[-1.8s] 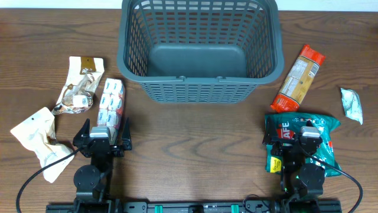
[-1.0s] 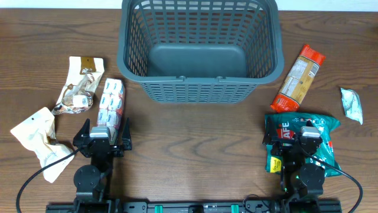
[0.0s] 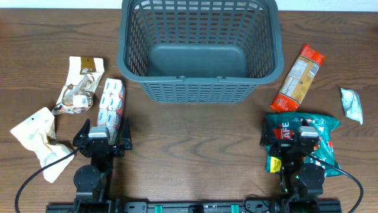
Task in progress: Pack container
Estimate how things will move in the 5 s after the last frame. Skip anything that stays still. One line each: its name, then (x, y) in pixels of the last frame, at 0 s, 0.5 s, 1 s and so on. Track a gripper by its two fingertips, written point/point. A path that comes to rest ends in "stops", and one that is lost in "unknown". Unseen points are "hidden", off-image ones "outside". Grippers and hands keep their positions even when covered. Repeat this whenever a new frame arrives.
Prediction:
robot's left gripper: (90, 121)/(123, 120) (92, 136)/(123, 131) (90, 131)/(121, 126) stops
robot's right gripper: (268, 120)/(298, 121) (278, 136)/(313, 138) (306, 136)/(350, 143) (332, 131)/outside (342, 119)/(377, 138) (328, 118)/(355, 135) (316, 129)/(342, 145) (315, 127)/(339, 143) (307, 125)/(327, 141) (317, 131)/(317, 131) (314, 136)/(315, 136)

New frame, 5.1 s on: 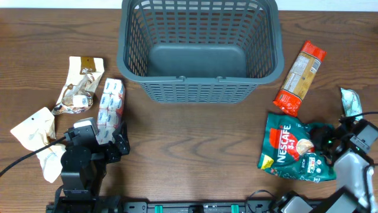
green Nescafe coffee bag: (298, 148) (311, 137) (327, 90) (297, 49) (255, 32) (216, 50) (213, 64) (213, 68) stops
robot's right gripper: (317, 135)/(318, 136) (335, 116)/(336, 117) (353, 57)/(354, 57) outside outside (202, 33)/(203, 32) (198, 56)/(200, 53) (199, 45)/(219, 26) (337, 18)/(373, 38) (305, 61)/(330, 80) (292, 68)/(313, 84)

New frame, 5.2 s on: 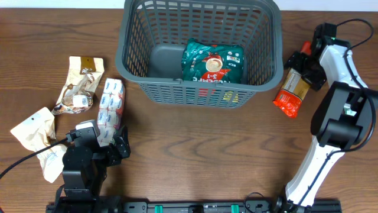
orange spaghetti packet: (299, 78) (299, 75) (305, 63) (275, 25) (211, 28) (200, 53) (192, 65) stops
robot's right gripper: (289, 71)/(309, 86) (299, 77)/(300, 77) (310, 60)/(311, 60) (288, 7)/(288, 6) (206, 26)/(206, 25) (204, 62)/(204, 61) (199, 68)/(209, 46) (213, 26)/outside (353, 43)/outside outside (364, 98)/outside

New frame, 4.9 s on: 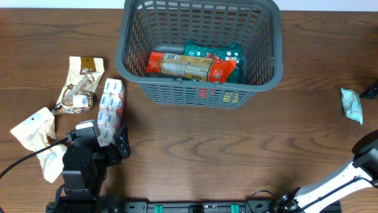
small light teal packet: (351, 105) (351, 105) (351, 105) (350, 105) (344, 106) (328, 98) (314, 51) (258, 18) (201, 36) (186, 50) (175, 47)
robot's left gripper: (90, 136)/(121, 129) (89, 134)/(121, 128) (89, 134)/(121, 128) (89, 134)/(121, 128) (89, 134)/(121, 128) (89, 134)/(121, 128) (89, 134)/(121, 127) (89, 133)/(120, 126) (89, 133)/(120, 126) (89, 133)/(120, 126) (70, 130)/(107, 121)
robot's right gripper: (367, 98)/outside (349, 85)/(376, 95) (336, 92)/(360, 100) (333, 96)/(357, 104) (333, 101)/(348, 105) (324, 95)/(326, 96) (328, 37)/(328, 37) (243, 13)/(243, 13) (203, 41)/(203, 41) (196, 61)/(206, 41) (285, 1)/outside

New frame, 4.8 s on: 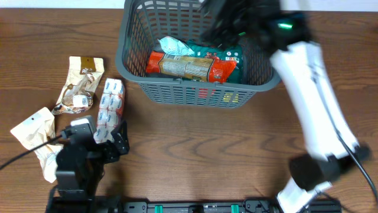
white tissue multipack: (108, 120) (108, 120) (108, 120) (108, 120) (108, 120) (108, 120) (104, 114) (131, 60) (160, 38) (190, 61) (200, 70)
robot's left gripper: (88, 131)/(120, 124) (47, 126)/(91, 118) (58, 106)/(96, 104) (91, 117)/(121, 120) (97, 121)/(125, 124) (106, 124)/(113, 125) (100, 114)/(107, 114) (87, 56)/(97, 57) (176, 30)/(180, 38) (197, 58)/(198, 65) (192, 35)/(196, 64)
robot's right gripper: (208, 31)/(228, 1) (337, 32)/outside (297, 94)/(323, 103) (291, 98)/(317, 107) stops

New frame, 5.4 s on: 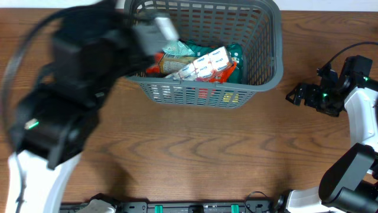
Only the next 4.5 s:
beige and brown snack pouch: hidden (80, 86) (80, 86) (80, 86) (79, 86) (73, 75) (102, 50) (146, 34) (158, 42) (171, 50)
robot's left gripper: outside/(141, 38) (28, 37)/(67, 52) (61, 64)/(88, 72) (69, 74)/(95, 80) (76, 90)/(90, 92) (83, 89)/(84, 89) (71, 13)/(73, 13) (179, 26)/(180, 28) (182, 44)/(186, 61) (163, 4)/(175, 34)

